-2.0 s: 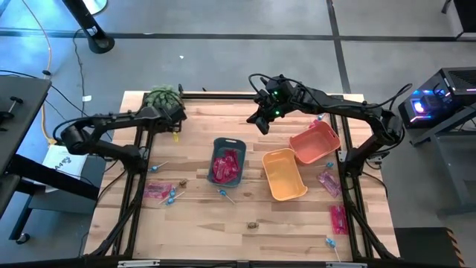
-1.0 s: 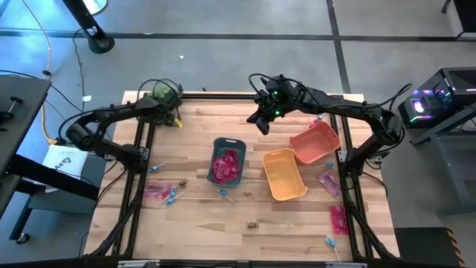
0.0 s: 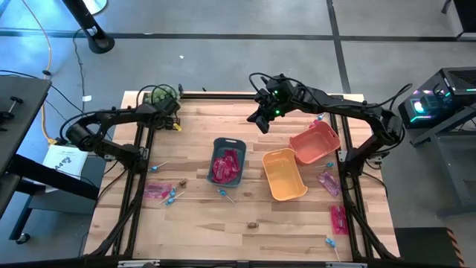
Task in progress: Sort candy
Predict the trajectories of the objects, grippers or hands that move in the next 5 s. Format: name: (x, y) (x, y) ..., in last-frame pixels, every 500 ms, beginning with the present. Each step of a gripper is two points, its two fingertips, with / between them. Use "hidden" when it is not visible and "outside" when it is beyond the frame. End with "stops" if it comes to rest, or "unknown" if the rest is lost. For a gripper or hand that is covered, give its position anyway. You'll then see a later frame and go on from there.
brown wrapped candy: hidden hidden hidden (252, 139) (283, 169) (292, 193) stops
robot's left gripper: (155, 124)/(165, 125) (168, 132)/(169, 132) (187, 122)/(189, 122) (250, 141)/(251, 142) (280, 160)/(280, 167) (240, 145)/(241, 154) (189, 175)/(193, 183) (178, 180)/(182, 187) (203, 167)/(204, 169) (253, 153)/(253, 154) (275, 159)/(275, 165)
robot's right gripper: (248, 120)/(248, 120) (247, 121)/(247, 121) (260, 110)/(260, 110) (264, 101)/(264, 101) (264, 102)/(264, 102) (265, 103)/(265, 103) (266, 101)/(266, 101) stops

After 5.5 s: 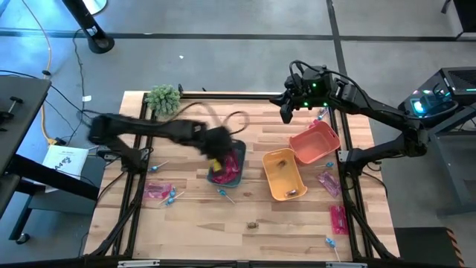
pink candy packet: (157, 191) (157, 191) (159, 191) (171, 191) (173, 191) (173, 191) (187, 175) (226, 157) (230, 162) stops
blue lollipop: (169, 196) (169, 196) (173, 196) (192, 194) (193, 199) stops
robot's left gripper: (226, 156)/(227, 165) (166, 179)/(170, 186) (155, 190)/(160, 195) (185, 176)/(185, 176) (178, 178)/(181, 181) (174, 183)/(179, 189) (193, 166)/(193, 167) (230, 150)/(231, 152) (194, 144)/(199, 150) (160, 165)/(166, 170) (160, 163)/(165, 169)

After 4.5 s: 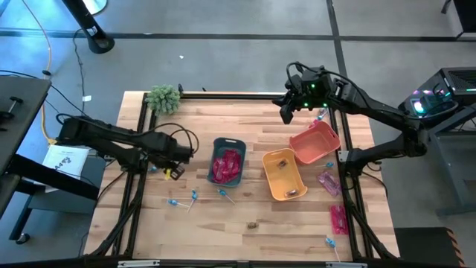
brown wrapped candy: (282, 164) (282, 164) (282, 164) (282, 164) (282, 164) (282, 164) (282, 164) (282, 164) (273, 168) (255, 183) (251, 188)
blue lollipop: (158, 167) (158, 167) (158, 167) (158, 168) hidden (263, 136) (226, 108) (198, 102) (190, 106) (200, 109) (220, 123)
yellow-orange tray: (284, 175) (284, 175) (284, 175) (284, 175) (284, 175) (284, 175) (284, 175) (284, 175) (280, 181) (268, 191) (266, 194)
coral red tray: (315, 142) (315, 142) (315, 142) (315, 142) (315, 142) (315, 142) (315, 142) (315, 143) (304, 148) (277, 154) (267, 155)
robot's left gripper: (160, 165)/(167, 170) (159, 163)/(164, 169) (157, 167)/(159, 171) (172, 162)/(172, 162) (223, 131)/(223, 131) (268, 136)/(268, 136) (230, 103)/(230, 103) (187, 98)/(187, 98) (191, 105)/(191, 105) (192, 103)/(192, 103) (242, 130)/(242, 130)
robot's right gripper: (272, 102)/(272, 102) (271, 101)/(271, 101) (263, 111)/(263, 111) (265, 110)/(265, 110) (278, 106)/(278, 106) (299, 108)/(299, 107) (304, 138)/(304, 138) (298, 145)/(298, 145) (292, 159)/(292, 159) (247, 162)/(247, 162) (271, 120)/(271, 120)

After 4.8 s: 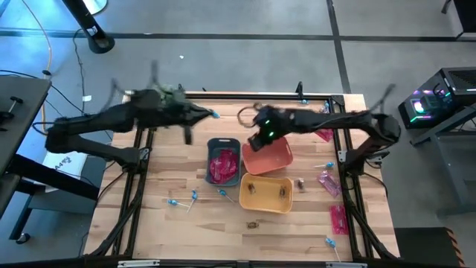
blue lollipop: (212, 113) (229, 133) (246, 153) (257, 165) stops
blue lollipop: (193, 199) (193, 199) (193, 199) (193, 199) hidden hidden hidden hidden (258, 130) (259, 132) (261, 135)
blue lollipop: (176, 203) (176, 203) (176, 203) (176, 203) (176, 203) (171, 201) (167, 199) stops
robot's left gripper: (212, 112)/(212, 112) (258, 147)/(258, 148) (250, 145)/(252, 150) (197, 175)/(201, 183) (191, 194)/(197, 199) (192, 196)/(195, 198) (186, 161)/(186, 161) (228, 138)/(228, 138) (258, 134)/(258, 134) stops
robot's right gripper: (251, 144)/(251, 144) (286, 113)/(286, 113) (289, 117)/(289, 117) (289, 116)/(289, 116) (290, 113)/(290, 113) (292, 114)/(292, 114) (292, 114)/(292, 114) (291, 110)/(291, 110) (288, 93)/(288, 93) (289, 88)/(289, 88) (289, 88)/(289, 88)

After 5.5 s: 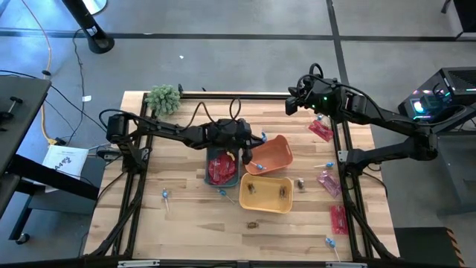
blue lollipop: (263, 138) (267, 162) (263, 163) stops
robot's left gripper: (263, 142)/(264, 143) (263, 141)/(265, 148) (214, 148)/(218, 156) (175, 185)/(183, 187) (159, 195)/(169, 196) (161, 196)/(170, 196) (181, 187)/(181, 187) (188, 176)/(190, 176) (180, 187)/(188, 192) (181, 189)/(188, 192) (184, 185)/(186, 186)
robot's right gripper: (289, 89)/(289, 89) (289, 89)/(289, 89) (290, 92)/(290, 92) (291, 95)/(291, 95) (291, 96)/(291, 96) (291, 97)/(291, 97) (292, 98)/(292, 98) stops

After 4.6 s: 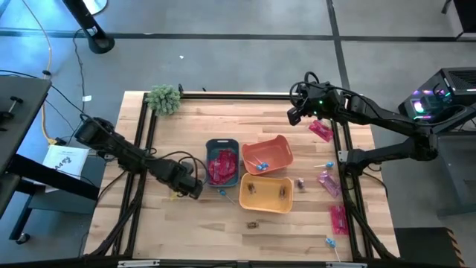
pink candy packet: (225, 163) (225, 163) (225, 163) (225, 163) (225, 163) (225, 163) (225, 163) (225, 163) (225, 163) (226, 160) (227, 152)
blue lollipop: hidden hidden (249, 132) (263, 141) (263, 147) (270, 156) (277, 160) stops
dark teal tray: (222, 163) (222, 163) (222, 163) (222, 163) (222, 163) (222, 163) (222, 163) (222, 163) (222, 163) (222, 160) (223, 152)
robot's left gripper: (182, 191)/(185, 193) (191, 176)/(193, 177) (245, 135)/(246, 136) (270, 141)/(272, 147) (265, 139)/(267, 146) (263, 135)/(266, 143) (225, 162)/(224, 172) (225, 186)/(225, 191) (219, 195)/(219, 195) (225, 187)/(225, 187) (224, 190)/(224, 190)
robot's right gripper: (291, 101)/(291, 101) (293, 100)/(293, 100) (293, 89)/(293, 89) (293, 89)/(293, 89) (292, 90)/(292, 90) (278, 132)/(278, 132) (276, 134)/(276, 134) (270, 133)/(270, 133) (269, 144)/(269, 144) stops

